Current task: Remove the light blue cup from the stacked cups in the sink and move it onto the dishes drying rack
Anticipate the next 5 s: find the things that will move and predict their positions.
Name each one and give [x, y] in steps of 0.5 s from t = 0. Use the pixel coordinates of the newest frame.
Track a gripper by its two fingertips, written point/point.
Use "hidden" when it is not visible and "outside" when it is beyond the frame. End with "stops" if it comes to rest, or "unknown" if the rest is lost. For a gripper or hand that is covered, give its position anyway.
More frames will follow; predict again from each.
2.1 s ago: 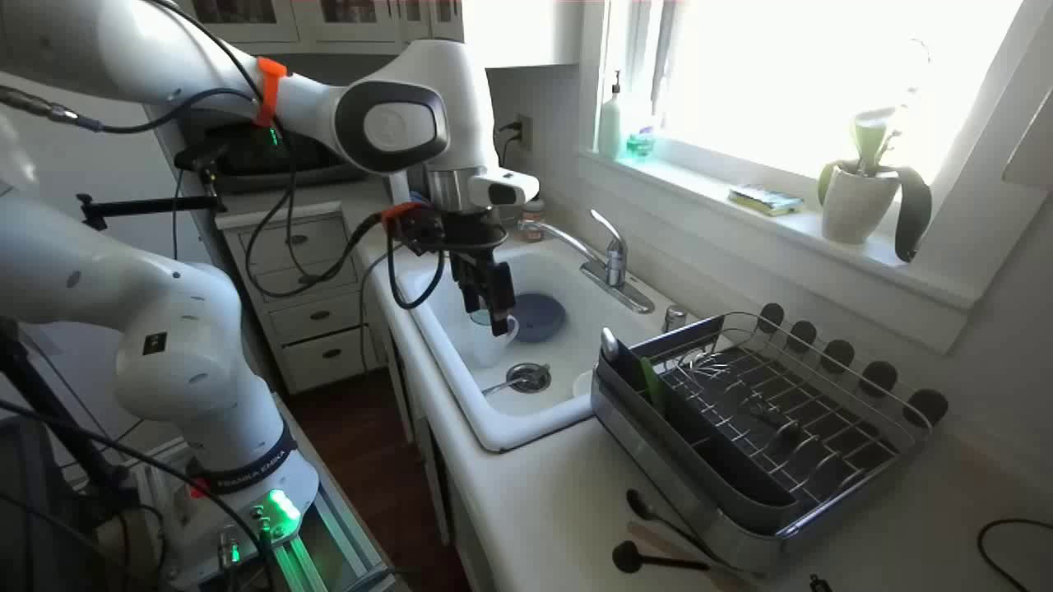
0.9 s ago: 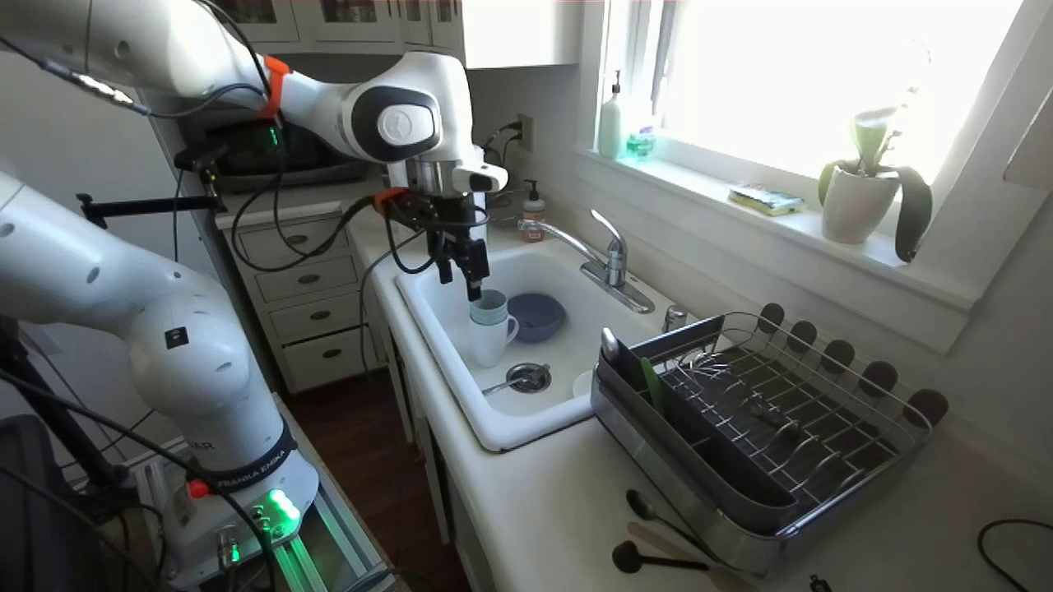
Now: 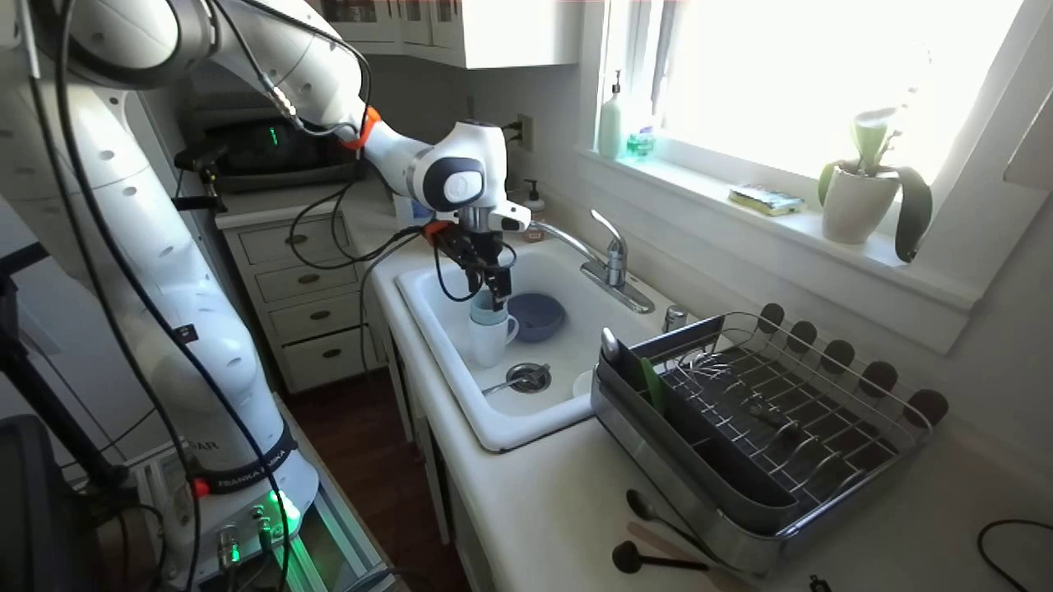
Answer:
light blue cup: [489, 321] [489, 321] [489, 321] [489, 321] [489, 317] [487, 302] [482, 282] [477, 267] [515, 255] [573, 248] [634, 265]
gripper: [498, 309]/[476, 291] [502, 308]/[483, 289] [503, 318]/[489, 302] [501, 315]/[496, 310] [499, 311]/[499, 310] [498, 291]/[497, 290] [494, 277]/[493, 277] [490, 257]/[489, 256] [521, 244]/[520, 243] [574, 238]/[574, 237] [651, 239]/[651, 238]

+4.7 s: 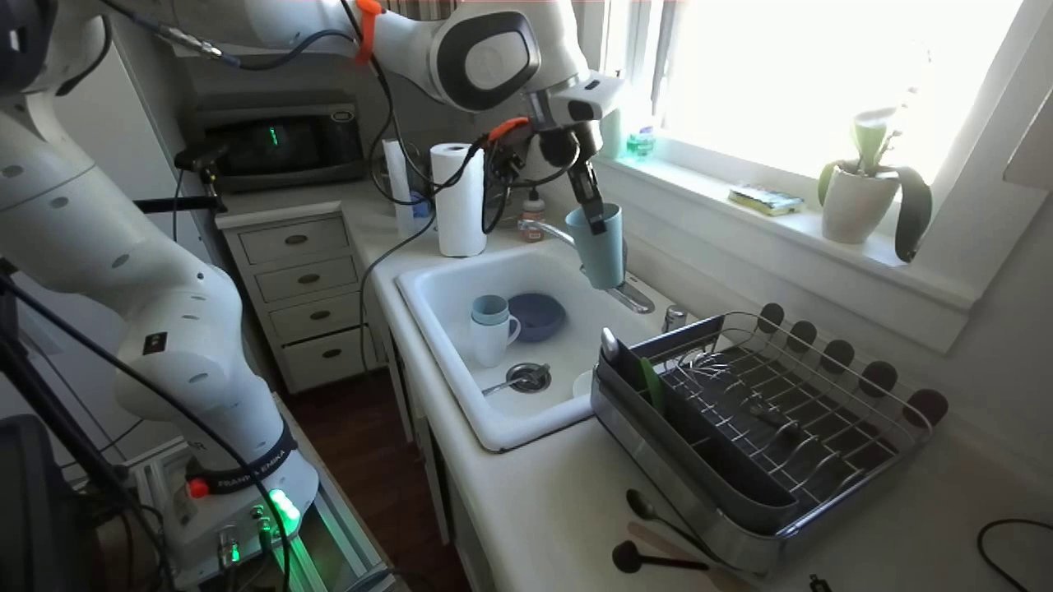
light blue cup: [597, 247] [652, 274] [706, 301] [722, 325] [734, 328] [737, 329] stops
gripper: [600, 232]/[600, 231] [669, 249]/[669, 248] [700, 283]/[700, 282] [715, 314]/[715, 313] [728, 311]/[728, 310] [722, 318]/[722, 317] [718, 324]/[719, 315] [707, 323]/[709, 302] [695, 300]/[694, 276] [612, 264]/[602, 246] [526, 240]/[509, 224]

